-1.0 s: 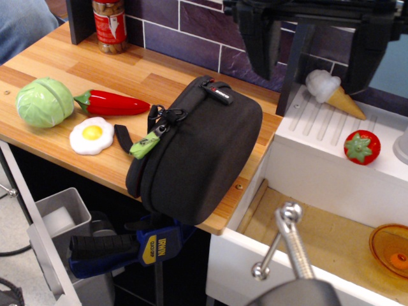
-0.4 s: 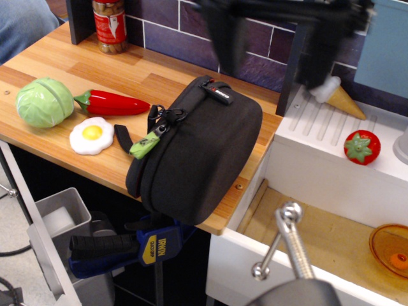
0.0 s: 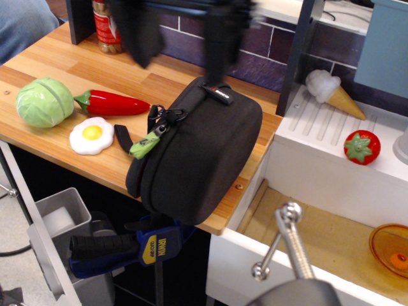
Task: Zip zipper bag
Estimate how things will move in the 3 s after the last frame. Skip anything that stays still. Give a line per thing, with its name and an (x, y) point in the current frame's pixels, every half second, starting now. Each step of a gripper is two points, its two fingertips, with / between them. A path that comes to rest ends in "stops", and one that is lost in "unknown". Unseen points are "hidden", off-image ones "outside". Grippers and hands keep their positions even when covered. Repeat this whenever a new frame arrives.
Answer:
black robot gripper: (144, 66)/(214, 83) (123, 96)/(179, 120) (102, 126)/(145, 156) (114, 143)/(143, 165) (126, 161)/(142, 174) (125, 172)/(135, 180) (101, 205)/(111, 214)

